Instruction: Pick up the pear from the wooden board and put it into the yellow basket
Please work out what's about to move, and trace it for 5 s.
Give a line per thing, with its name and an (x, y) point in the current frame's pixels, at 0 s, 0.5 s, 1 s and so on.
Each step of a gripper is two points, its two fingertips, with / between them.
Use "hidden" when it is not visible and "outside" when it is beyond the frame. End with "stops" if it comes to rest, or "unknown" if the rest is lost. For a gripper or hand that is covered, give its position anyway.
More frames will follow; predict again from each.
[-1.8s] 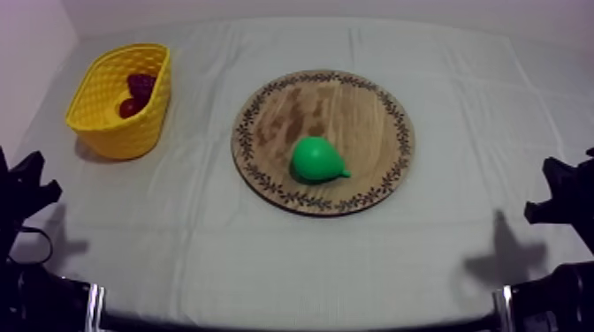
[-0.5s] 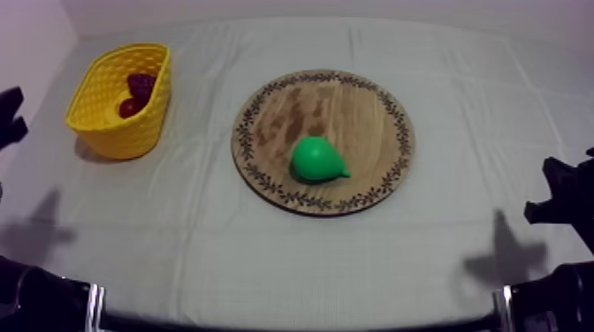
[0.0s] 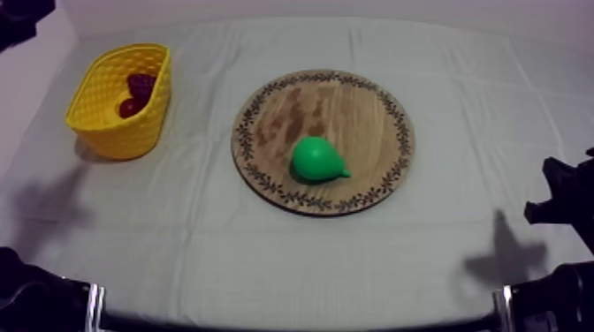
robot's left gripper: (56, 8)/(56, 8) outside (197, 6)/(197, 6) (257, 11)/(257, 11) (274, 66)/(274, 66) (245, 60)/(262, 105) (232, 70)/(252, 137) (251, 129)/(264, 197) (284, 126)/(303, 186) (301, 128)/(319, 182) (305, 133)/(322, 184)

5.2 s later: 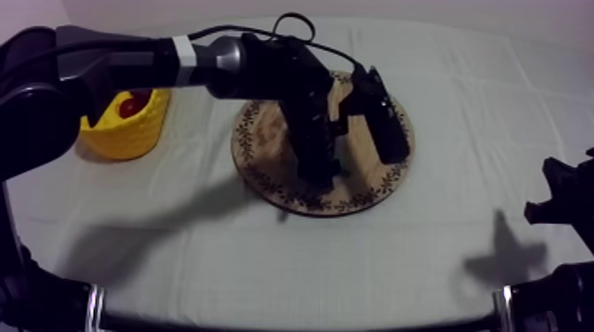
green toy pear: (317, 159) (286, 117) (220, 78) (141, 46) (121, 55) (117, 80) (116, 88) stops
robot's left gripper: (307, 138)/(321, 176) (287, 110)/(304, 145) (187, 76)/(210, 108) (129, 41)/(162, 57) (113, 68)/(146, 75) (111, 83)/(142, 89) (101, 75)/(149, 81) (92, 58)/(127, 59) (72, 28)/(75, 27) (21, 15)/(21, 15) (18, 94)/(18, 94)

